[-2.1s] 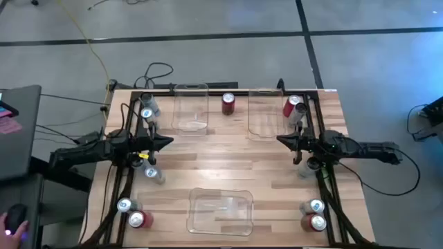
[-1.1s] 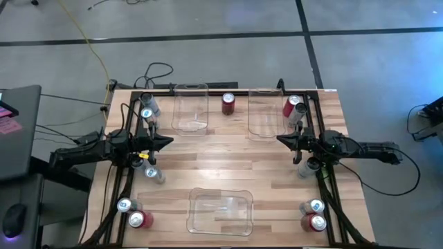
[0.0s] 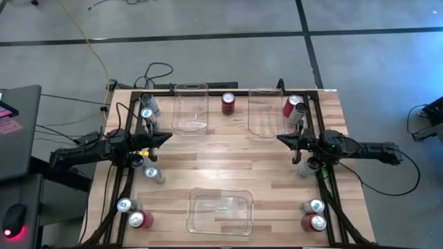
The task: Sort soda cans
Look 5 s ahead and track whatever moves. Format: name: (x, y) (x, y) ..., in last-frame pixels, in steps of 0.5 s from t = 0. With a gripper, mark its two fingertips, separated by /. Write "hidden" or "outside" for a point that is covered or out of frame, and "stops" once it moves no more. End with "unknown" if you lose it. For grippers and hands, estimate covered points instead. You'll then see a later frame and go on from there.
robot's left gripper: (173, 136)/(173, 136) (172, 133)/(172, 133) (166, 123)/(168, 128) (160, 111)/(164, 115) (161, 103)/(165, 107) (175, 102)/(179, 107) (179, 94)/(183, 99) (185, 91)/(189, 95) (184, 94)/(188, 98) stops
robot's right gripper: (277, 137)/(277, 135) (301, 111)/(301, 110) (298, 102)/(303, 94) (303, 89)/(317, 84) (296, 93)/(310, 85) (294, 91)/(306, 81) (290, 98)/(301, 89) (294, 105)/(305, 97) (294, 110)/(306, 103) (293, 112)/(304, 105) (294, 115)/(304, 109)

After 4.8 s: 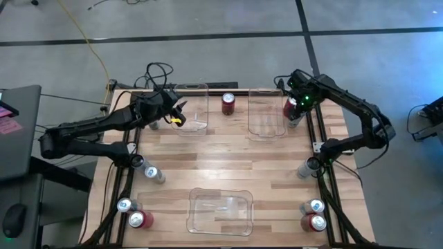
slim silver can with black top: (296, 115) (296, 115) (289, 110) (278, 105) (264, 100) (255, 97) stops
robot's left gripper: (183, 96)/(187, 101) (183, 97)/(187, 101) (184, 98)/(187, 102) (187, 100)/(190, 105) (186, 102)/(189, 107) (184, 103)/(188, 108) (184, 103)/(187, 108) (184, 103)/(187, 108) (183, 105)/(186, 110) (182, 106)/(186, 110) (184, 108)/(187, 113)
robot's right gripper: (294, 116)/(305, 110) (295, 118)/(304, 112) (291, 111)/(300, 104) (278, 103)/(286, 95) (258, 96)/(265, 88) (255, 99)/(261, 91) (252, 98)/(260, 89) (254, 94)/(262, 84) (270, 96)/(280, 86) (279, 106)/(290, 96) (287, 133)/(298, 124)

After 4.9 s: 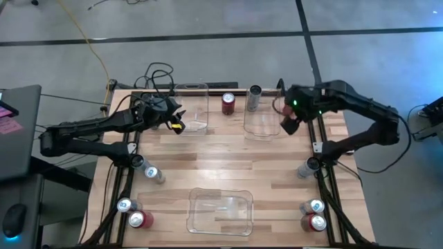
robot's left gripper: (182, 106)/(186, 110) (199, 114)/(200, 120) (208, 114)/(210, 120) (213, 114)/(214, 120) stops
robot's right gripper: (285, 127)/(296, 117) (294, 150)/(305, 142) (300, 162)/(313, 155) (305, 169)/(319, 163) (305, 167)/(319, 161) (309, 162)/(322, 158) (307, 166)/(320, 158) (306, 166)/(321, 158) (305, 167)/(320, 159) (304, 168)/(318, 162) (303, 169)/(314, 164)

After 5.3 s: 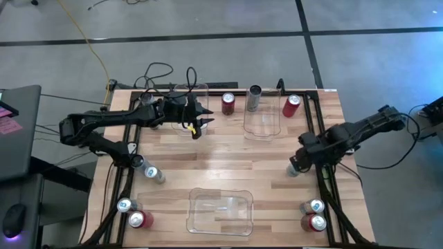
slim silver can with black top: (298, 166) (288, 149) (277, 117) (274, 110) (270, 104) (267, 98) stops
robot's left gripper: (214, 114)/(214, 119) (214, 113)/(214, 119) (213, 114)/(214, 119) (213, 114)/(214, 119) (213, 112)/(214, 118) (213, 112)/(213, 118) (212, 112)/(213, 118) (212, 113)/(213, 118) (212, 113)/(213, 119) (212, 113)/(213, 119) (199, 114)/(200, 120)
robot's right gripper: (298, 164)/(309, 160) (289, 147)/(300, 142) (277, 116)/(287, 110) (273, 99)/(283, 94) (267, 98)/(276, 92) (265, 98)/(275, 91) (265, 98)/(276, 91) (271, 94)/(283, 86) (276, 113)/(288, 104) (278, 144)/(289, 133) (278, 158)/(290, 146)

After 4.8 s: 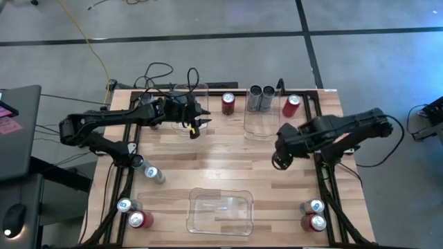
robot's left gripper: (210, 115)/(211, 121) (182, 112)/(185, 117) (150, 93)/(158, 97) (142, 88)/(155, 93) (143, 95)/(157, 98) (141, 95)/(155, 96) (142, 93)/(155, 93) (136, 96)/(149, 95) stops
robot's right gripper: (281, 157)/(292, 146) (270, 154)/(280, 141) (266, 143)/(275, 130) (264, 135)/(273, 122) (264, 132)/(273, 119) stops

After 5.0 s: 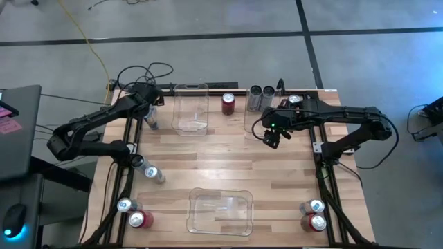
slim silver can with black top: (149, 104) (152, 105) (160, 96) (177, 94) (201, 99) (220, 111) (229, 133) (234, 148) (236, 151) stops
robot's left gripper: (138, 98)/(149, 97) (143, 92)/(154, 92) (151, 85)/(162, 88) (167, 85)/(177, 91) (198, 91)/(206, 100) (218, 98)/(224, 108) (226, 124)/(229, 136) (234, 142)/(237, 153) stops
robot's right gripper: (265, 132)/(272, 118) (264, 132)/(272, 118) (264, 132)/(272, 118) (270, 128)/(278, 114) (284, 126)/(295, 113) (282, 133)/(292, 122) (272, 142)/(279, 127) (260, 159)/(264, 143) (256, 163)/(261, 146) (255, 158)/(260, 142) (252, 159)/(258, 141)

